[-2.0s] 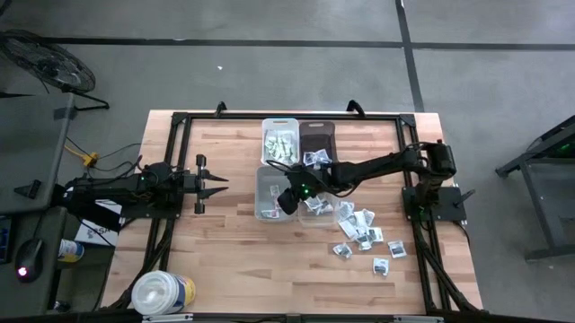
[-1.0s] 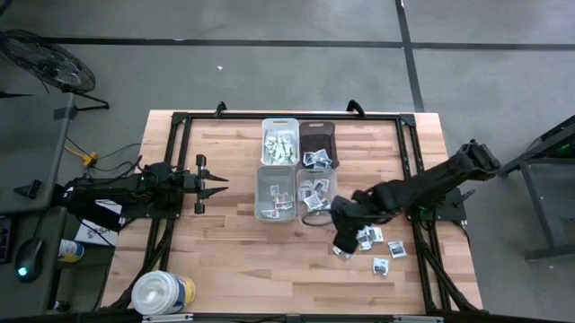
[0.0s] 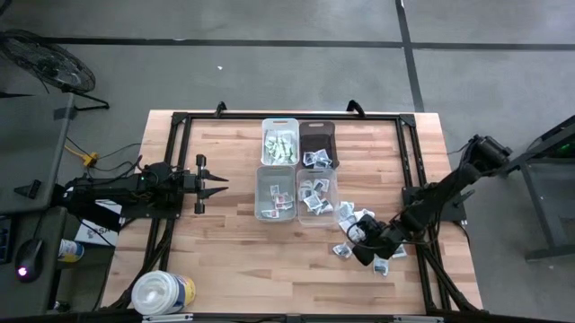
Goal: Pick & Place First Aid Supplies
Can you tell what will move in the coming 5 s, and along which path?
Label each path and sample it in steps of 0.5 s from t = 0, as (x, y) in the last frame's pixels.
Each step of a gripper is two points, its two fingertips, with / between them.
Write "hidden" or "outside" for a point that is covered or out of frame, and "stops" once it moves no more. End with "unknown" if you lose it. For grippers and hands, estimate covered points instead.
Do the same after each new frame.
small white packet: (342, 250) (342, 250) (342, 250) (341, 251) (339, 252) (334, 257) (326, 250) (322, 224) (318, 203) stops
robot's right gripper: (354, 253)/(357, 249) (350, 256)/(354, 252) (347, 254)/(352, 249) (344, 259)/(348, 254) (346, 255)/(347, 254) (343, 257)/(343, 257) (334, 252)/(334, 252) (329, 222)/(329, 222) (330, 202)/(330, 202) (330, 200)/(331, 200) (336, 201)/(341, 198)

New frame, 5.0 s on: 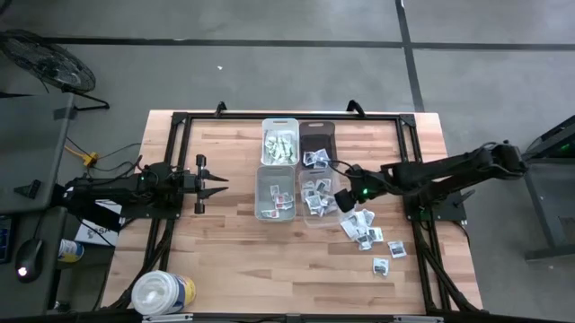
robot's right gripper: (336, 201)/(341, 198) (356, 197)/(361, 192) (354, 213)/(356, 205) (353, 220)/(351, 211) (351, 220)/(349, 212) (350, 217)/(349, 211) (350, 217)/(350, 217) (346, 218)/(346, 218) (351, 226)/(351, 226) (351, 236)/(351, 236) (336, 218)/(336, 218)

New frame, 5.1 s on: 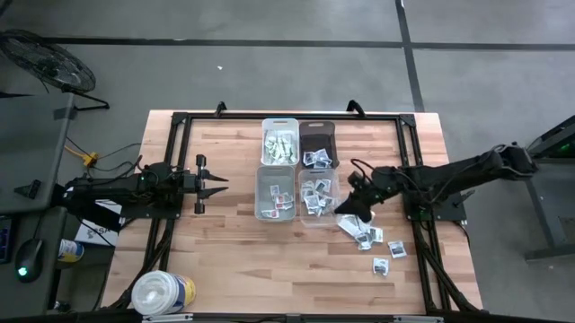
small white packet: (342, 214) (338, 210) (329, 213) (324, 216) stops
robot's right gripper: (335, 213)/(335, 213) (332, 203)/(332, 203) (330, 205)/(331, 204) (330, 207)/(332, 205) (343, 217)/(346, 216) (367, 231)/(371, 228) (371, 236)/(376, 232) (370, 239)/(374, 235) (369, 239)/(374, 234) (372, 236)/(372, 236) (375, 239)/(375, 238)

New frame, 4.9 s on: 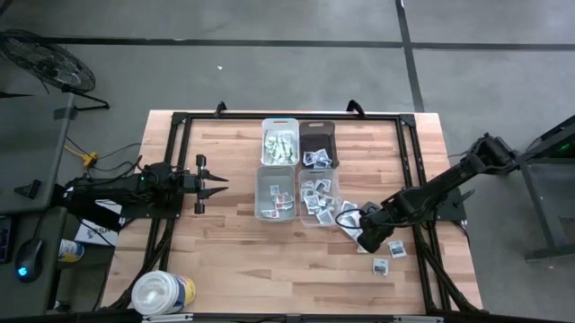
robot's right gripper: (374, 239)/(374, 239) (368, 239)/(368, 239) (360, 229)/(360, 229) (338, 214)/(338, 214) (324, 204)/(324, 204) (321, 204)/(320, 200) (327, 197)/(329, 190) (351, 206)/(355, 201) (374, 234)/(380, 230) (389, 246)/(395, 242) (392, 255)/(398, 251)

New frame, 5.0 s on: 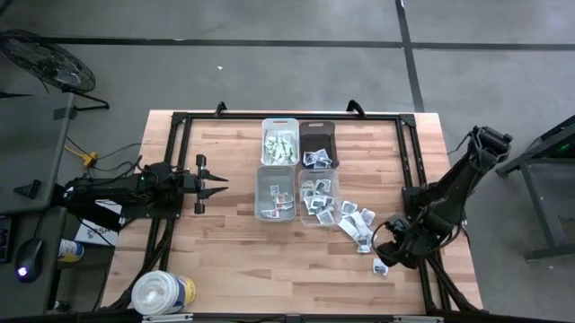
small white packet: hidden hidden (397, 249) (397, 250) (395, 254) (393, 255) (385, 253) hidden hidden hidden hidden
robot's right gripper: (392, 255)/(398, 251) (388, 262)/(395, 259) (390, 252)/(398, 251) (393, 251)/(401, 250) (390, 255)/(397, 254) (394, 254)/(394, 254) (385, 256)/(385, 256) (371, 247)/(371, 247) (352, 224)/(352, 224) (333, 207)/(333, 207) (328, 205)/(328, 205)

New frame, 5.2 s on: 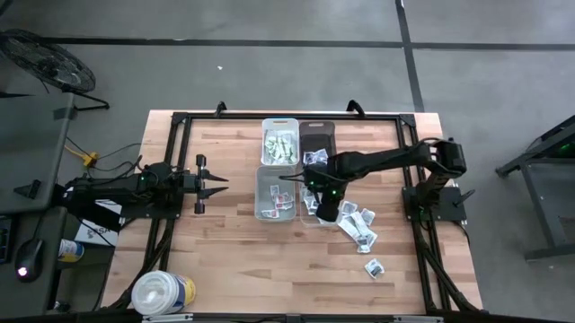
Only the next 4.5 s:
small white packet: (375, 268) (375, 268) (375, 268) (375, 268) (375, 268) hidden hidden (375, 268) (369, 263) (362, 257)
robot's right gripper: (329, 207)/(329, 206) (328, 208)/(330, 203) (345, 212)/(348, 206) (375, 234)/(378, 229) (384, 255)/(387, 250) (382, 278)/(382, 271) (380, 277)/(377, 270) (379, 276)/(376, 269) (376, 272)/(376, 271) (368, 270)/(368, 270)

